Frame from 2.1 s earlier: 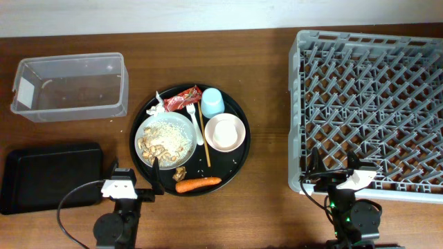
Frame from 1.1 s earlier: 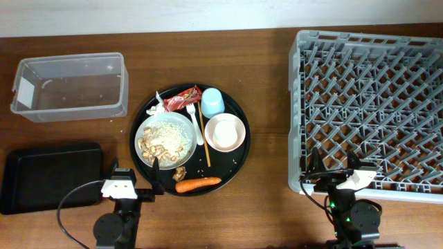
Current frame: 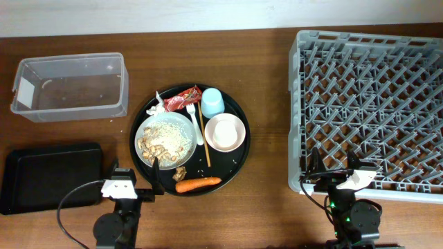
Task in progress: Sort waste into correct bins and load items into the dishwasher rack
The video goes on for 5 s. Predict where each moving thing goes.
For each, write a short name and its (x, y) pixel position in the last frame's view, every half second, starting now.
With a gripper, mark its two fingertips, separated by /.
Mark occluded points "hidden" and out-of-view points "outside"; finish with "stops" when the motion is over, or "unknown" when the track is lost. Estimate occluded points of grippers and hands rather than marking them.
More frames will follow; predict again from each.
robot's left gripper: (118, 158)/(154, 158) (118, 158)/(154, 158) (156, 158)/(186, 176) (150, 160)/(182, 176) (146, 151)/(179, 157) (157, 150)/(190, 153) (174, 151)/(195, 156) (176, 146)/(196, 151) (182, 151)/(201, 158) (184, 149)/(203, 155) (189, 151)/(199, 155)

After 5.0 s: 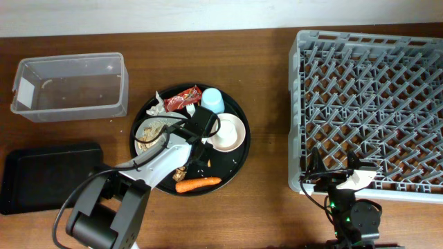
grey plate: (165, 140) (165, 141) (163, 144) (163, 140) (162, 138) (152, 135) (142, 132) (113, 140) (69, 154) (47, 154) (49, 158)
rice and peanut shells: (163, 143) (162, 144) (159, 147) (160, 144) (158, 142) (147, 139) (137, 136) (110, 145) (72, 163) (52, 166) (54, 173)
crumpled white tissue: (156, 106) (155, 107) (150, 111) (149, 111) (145, 111) hidden hidden hidden (146, 122) stops
robot's left gripper: (188, 151)/(200, 155) (190, 153)/(193, 154) (190, 152)/(190, 152) (191, 145)/(191, 145) (190, 141)/(190, 141) (200, 149)/(200, 149) (195, 142)/(195, 142) (145, 131)/(145, 131) (90, 132)/(90, 132) (66, 126)/(66, 126) (72, 126)/(72, 126)

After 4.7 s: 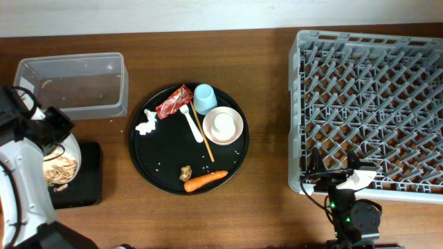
grey plate: (48, 155) (50, 160) (54, 159) (58, 156) (59, 155) (59, 155) (60, 154) (66, 144) (116, 137) (141, 140) (159, 136)
rice and peanut shells: (53, 167) (54, 176) (54, 184) (56, 185) stops
robot's left gripper: (67, 127)/(67, 127) (61, 132)/(61, 132) (56, 134)/(56, 134) (50, 137)/(50, 137) (42, 141)/(42, 141) (43, 138)/(43, 138) (46, 139)/(46, 139) (56, 131)/(56, 131) (129, 128)/(129, 128) (169, 135)/(169, 135) (189, 132)/(189, 132)

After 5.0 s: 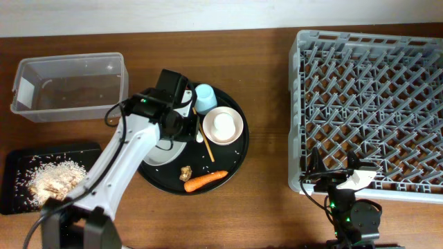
grey plate: (159, 136) (159, 138) (164, 140) (166, 141) (165, 141) (165, 141) (165, 146) (165, 151) stops
orange carrot: (205, 181) (205, 181) (205, 181) (205, 181) (205, 181) (205, 181) (204, 181) (193, 178) (138, 160) (85, 152) (64, 172)
red wrapper: hidden hidden hidden hidden (174, 102) (174, 102) (171, 107) (169, 111) stops
crumpled white tissue: hidden hidden hidden hidden (145, 116) (145, 116) (143, 122) (141, 127) stops
robot's left gripper: (189, 132)/(189, 132) (186, 133)/(189, 133) (181, 138)/(190, 139) (188, 152)/(210, 154) (194, 164)/(215, 173) (193, 174)/(211, 182) (197, 175)/(207, 180) (201, 176)/(207, 179) (180, 148)/(186, 148) (82, 151)/(87, 147) (55, 177)/(58, 171)

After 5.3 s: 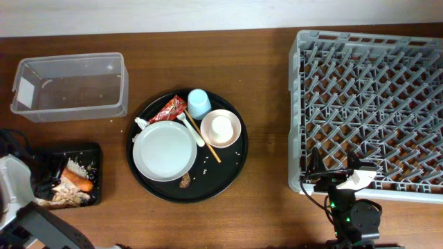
grey plate: (165, 151) (165, 151) (165, 151) (165, 151) (165, 151) (168, 146) (170, 142) stops
light blue cup: (199, 104) (199, 104) (199, 104) (199, 104) (199, 104) (203, 100) (206, 99) stops
red wrapper: (169, 111) (169, 111) (169, 111) (169, 111) (169, 111) (173, 106) (176, 103) stops
crumpled white tissue: (141, 127) (141, 127) hidden hidden (141, 127) (145, 121) (148, 116) stops
robot's left gripper: (57, 190)/(66, 168) (68, 177)/(77, 156) (135, 153)/(153, 144) (161, 185)/(195, 183) (169, 187)/(194, 183) (172, 188)/(196, 184) (173, 183)/(194, 180) (164, 177)/(186, 173) (173, 174)/(195, 169) stops

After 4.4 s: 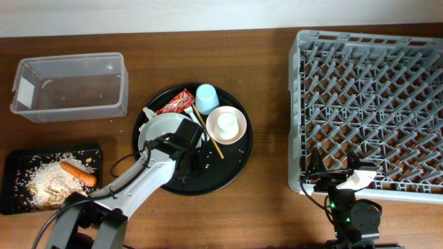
robot's left gripper: (174, 175)/(196, 169) (174, 175)/(195, 168) (174, 175)/(193, 170) (175, 176)/(192, 171) (176, 177)/(189, 173) (171, 180)/(184, 177) (120, 172)/(133, 163) (62, 190)/(70, 174) (61, 192)/(71, 170) (96, 183)/(109, 165) (99, 200)/(118, 183)

